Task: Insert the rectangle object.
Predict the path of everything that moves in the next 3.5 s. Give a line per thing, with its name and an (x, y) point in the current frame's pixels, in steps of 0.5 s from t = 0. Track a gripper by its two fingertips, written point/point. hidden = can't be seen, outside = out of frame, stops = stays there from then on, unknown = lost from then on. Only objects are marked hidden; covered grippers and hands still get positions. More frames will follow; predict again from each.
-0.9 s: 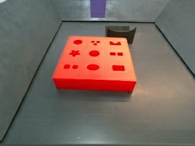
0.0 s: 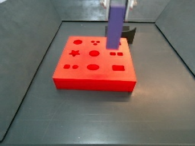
purple rectangular block: (115, 27) (123, 45) (123, 45) (125, 48) (125, 50) (122, 51) (122, 53) (121, 63)
robot gripper: (107, 20)/(126, 21) (116, 40)/(134, 41) (116, 41)/(133, 42) (118, 43)/(134, 43) (118, 46)/(134, 45) (115, 47)/(131, 47) (115, 49)/(130, 49) (115, 59)/(129, 59)

